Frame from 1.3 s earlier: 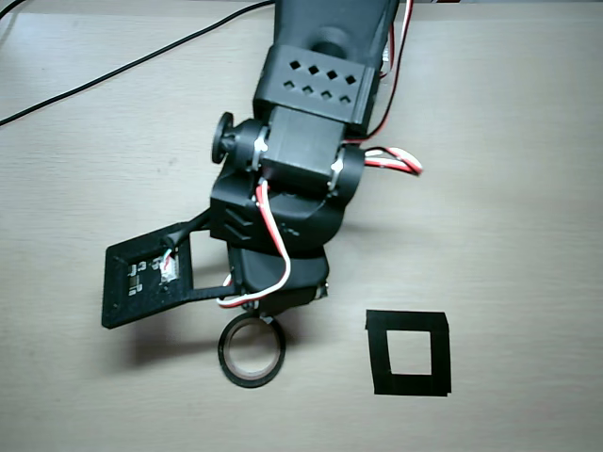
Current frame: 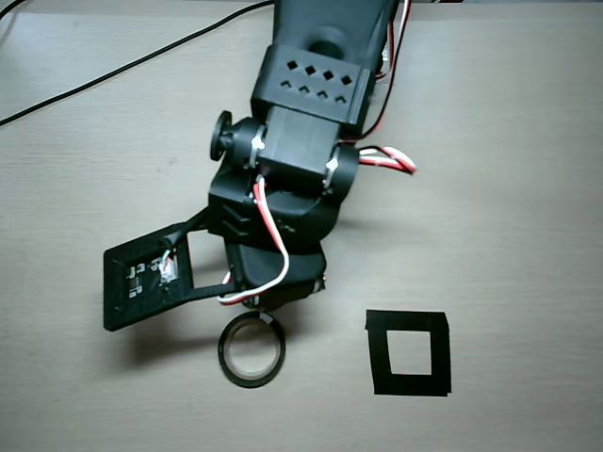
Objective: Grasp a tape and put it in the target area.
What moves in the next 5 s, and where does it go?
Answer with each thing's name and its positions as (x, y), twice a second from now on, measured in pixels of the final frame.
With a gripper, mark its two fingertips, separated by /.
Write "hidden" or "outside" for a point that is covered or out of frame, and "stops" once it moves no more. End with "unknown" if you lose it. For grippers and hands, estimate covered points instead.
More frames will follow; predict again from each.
black tape roll: (252, 349) (252, 349) (252, 349) (252, 349) (251, 349) (276, 358) (412, 345) (431, 352) hidden hidden hidden
black robot gripper: (267, 304)/(272, 285) (263, 312)/(270, 289) (259, 319)/(267, 293) (255, 329)/(264, 299) (256, 330)/(262, 310) (281, 339)/(285, 322) (415, 329)/(413, 310) (432, 334)/(427, 316) (425, 332)/(421, 315) (418, 336)/(414, 311) (400, 353)/(398, 323)

